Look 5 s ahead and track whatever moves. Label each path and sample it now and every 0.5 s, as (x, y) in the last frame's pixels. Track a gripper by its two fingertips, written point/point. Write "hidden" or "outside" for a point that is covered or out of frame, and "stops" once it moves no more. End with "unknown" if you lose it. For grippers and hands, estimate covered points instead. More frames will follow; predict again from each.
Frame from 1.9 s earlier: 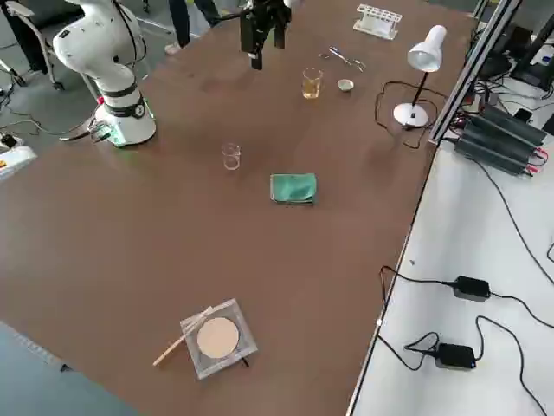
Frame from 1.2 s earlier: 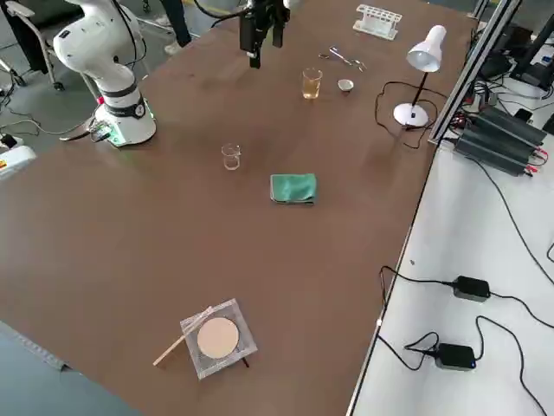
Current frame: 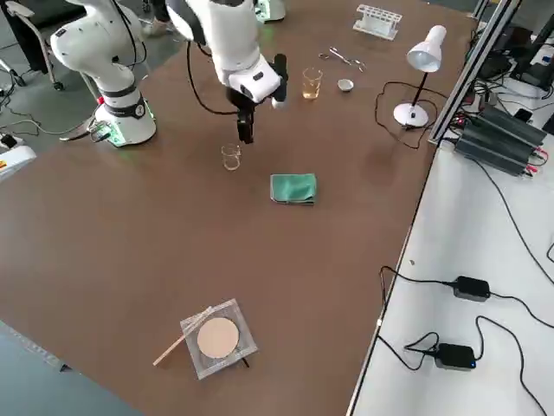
robot's left gripper: outside outside outside outside/(400, 1) outside/(397, 3) outside/(395, 3) (380, 2)/(391, 5) (379, 3)/(390, 6) (381, 4)/(388, 7) (383, 5)/(387, 6) (384, 1)/(388, 2)
robot's right gripper: (249, 140)/(251, 112) (243, 161)/(236, 133) (241, 188)/(226, 163) (238, 189)/(218, 170) (232, 184)/(210, 170) (229, 178)/(207, 165) (231, 170)/(208, 158) (235, 167)/(212, 157) (239, 163)/(216, 153) (243, 162)/(220, 152) (244, 162)/(221, 152)

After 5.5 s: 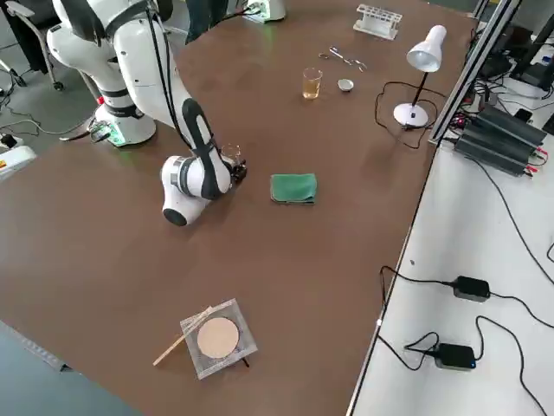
small clear glass beaker: (231, 157) (231, 157) (232, 156) (233, 156) (238, 153) (252, 141) (266, 130) (276, 121) stops
thin glass rod: hidden hidden hidden hidden hidden hidden (366, 38) (347, 51) (335, 56) (322, 62) (323, 63)
robot's left gripper: outside outside outside outside outside/(395, 1) (382, 17)/(387, 19) (368, 33)/(372, 35) (350, 47)/(355, 49) (334, 55)/(339, 58) (326, 59)/(330, 62) (326, 62)/(331, 64)
robot's right gripper: (244, 162)/(222, 152) (247, 160)/(225, 150) (245, 158)/(228, 151) (243, 156)/(234, 152) (247, 154)/(238, 150) (261, 142)/(252, 138) (276, 129)/(267, 125) (286, 119)/(278, 115) stops

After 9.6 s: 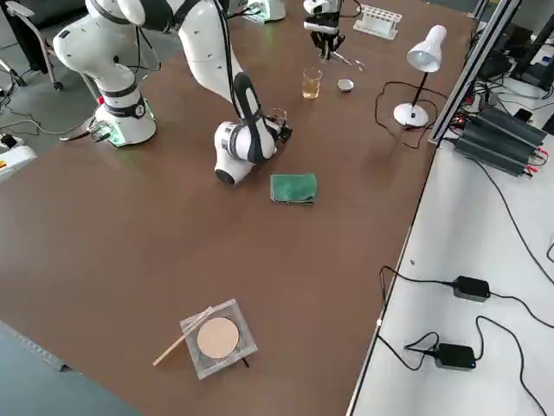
small clear glass beaker: (278, 120) (286, 108) (294, 96) (300, 79) (305, 62) (309, 47) (311, 41) (311, 42) (311, 44) stops
thin glass rod: (323, 62) (360, 41) (396, 19) hidden hidden hidden hidden hidden hidden hidden hidden
robot's left gripper: (325, 57)/(330, 58) (362, 38)/(367, 39) (396, 18)/(400, 19) outside outside outside outside outside outside outside outside
robot's right gripper: (286, 121)/(278, 116) (290, 117)/(282, 112) (303, 98)/(295, 93) (311, 78)/(304, 72) (314, 61)/(308, 55) (317, 48)/(312, 40) (319, 41)/(314, 34) (319, 42)/(313, 35) (318, 44)/(314, 35) (316, 46)/(313, 37) (315, 49)/(312, 39)

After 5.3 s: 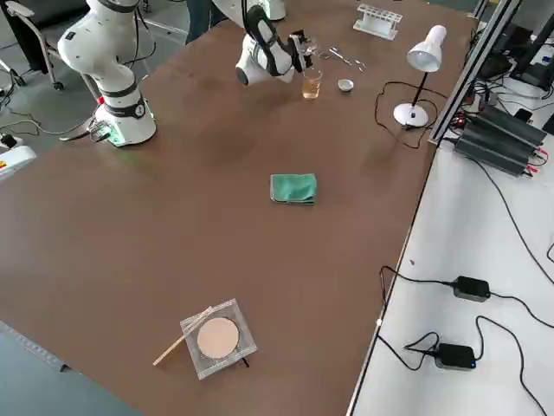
robot's left gripper: outside outside outside outside outside outside outside (383, 2)/(387, 3) (382, 4)/(388, 5) (382, 2)/(391, 4) outside
robot's right gripper: (314, 49)/(311, 40) (312, 50)/(310, 41) (311, 52)/(311, 42) (312, 50)/(312, 41) (313, 52)/(314, 43) (315, 50)/(316, 40) (316, 51)/(317, 42) (317, 51)/(319, 42) stops

